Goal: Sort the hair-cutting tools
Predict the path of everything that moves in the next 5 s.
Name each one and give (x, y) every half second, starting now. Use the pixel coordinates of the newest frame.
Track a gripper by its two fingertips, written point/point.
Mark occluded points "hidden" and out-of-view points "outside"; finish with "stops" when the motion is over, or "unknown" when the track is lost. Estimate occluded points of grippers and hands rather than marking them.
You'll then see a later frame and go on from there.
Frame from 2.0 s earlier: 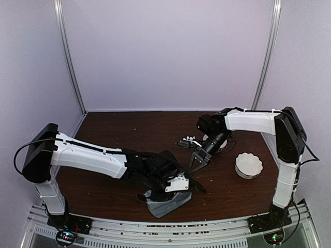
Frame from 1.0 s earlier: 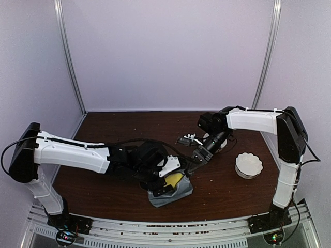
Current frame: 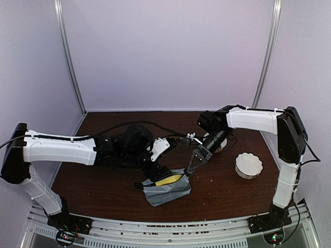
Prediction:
grey zippered pouch: (167, 187) (167, 188) (166, 180) (166, 179) (166, 179) (166, 178) (165, 169) stops
yellow sponge: (169, 182) (170, 184) (168, 177) (168, 176) (168, 176) (168, 175) hidden (166, 168) stops
left gripper: (157, 181)/(172, 173) (163, 191)/(176, 182) (154, 170)/(169, 157) (132, 152)/(136, 148) (136, 180)/(139, 176) (143, 175)/(144, 172) (142, 168)/(142, 165) stops
right gripper: (186, 172)/(188, 173) (187, 172)/(189, 173) (188, 166)/(190, 167) (188, 164)/(190, 165) (188, 164)/(190, 165) (189, 164)/(191, 165) (192, 156)/(194, 157) (196, 143)/(200, 146) (197, 108)/(210, 114) (173, 131)/(185, 134) (158, 163)/(167, 163)

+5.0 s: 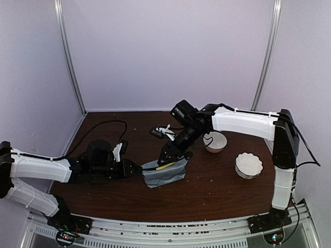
right gripper: (158, 163)/(167, 163) (152, 169)/(157, 168) (149, 171)/(155, 170) (148, 172)/(152, 172) (146, 171)/(149, 171) (146, 171)/(149, 171) (147, 171)/(149, 172) (148, 173)/(151, 173) (153, 171)/(155, 172) (165, 164)/(167, 165) (177, 157)/(179, 158)

